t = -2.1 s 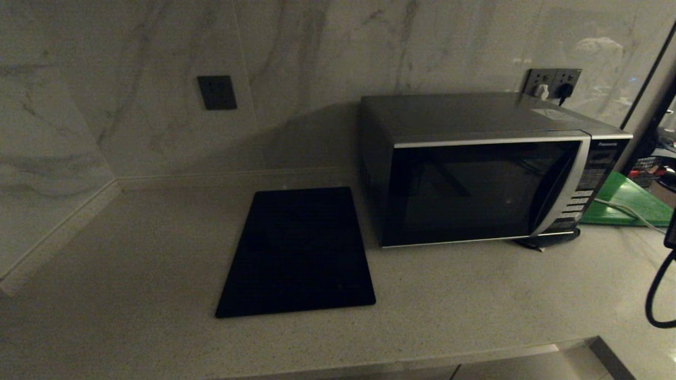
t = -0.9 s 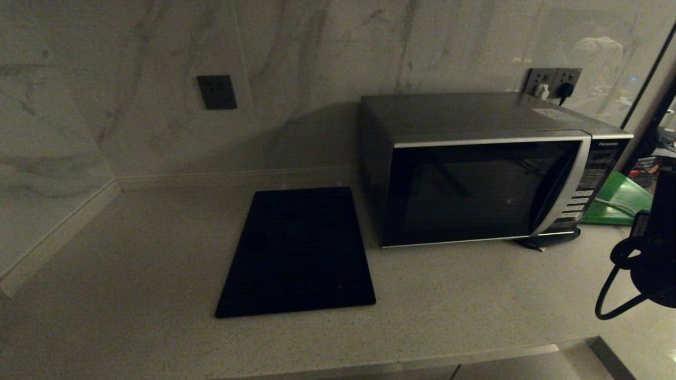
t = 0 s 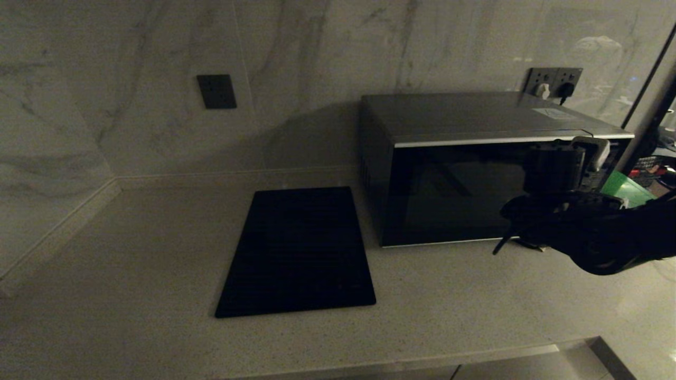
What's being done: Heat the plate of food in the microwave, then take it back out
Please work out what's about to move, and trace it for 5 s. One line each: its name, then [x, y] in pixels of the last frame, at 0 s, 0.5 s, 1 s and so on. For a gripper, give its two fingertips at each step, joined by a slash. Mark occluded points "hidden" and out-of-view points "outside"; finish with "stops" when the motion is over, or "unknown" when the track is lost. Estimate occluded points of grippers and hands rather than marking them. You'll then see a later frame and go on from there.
right gripper: [539, 147]/[566, 144] [514, 149]/[538, 147] [505, 152]/[528, 151] [496, 158]/[519, 157] [508, 148]/[532, 147] [522, 150]/[545, 150] [518, 146]/[540, 146] [514, 155]/[536, 154] [528, 158]/[548, 160] [535, 160]/[554, 163] [539, 162]/[559, 165]

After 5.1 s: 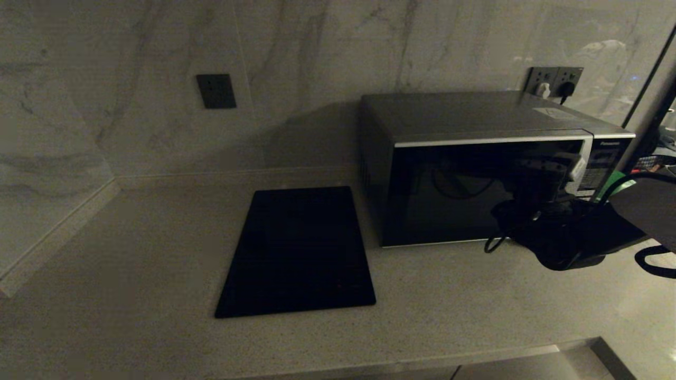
right gripper: [541, 163]/[560, 166] [538, 162]/[557, 165] [536, 162]/[555, 165] [536, 163]/[555, 166] [536, 165]/[555, 168] [536, 167]/[555, 170] [537, 170]/[556, 173] [525, 173]/[545, 176] [501, 174]/[521, 176] [488, 169]/[509, 170] outside

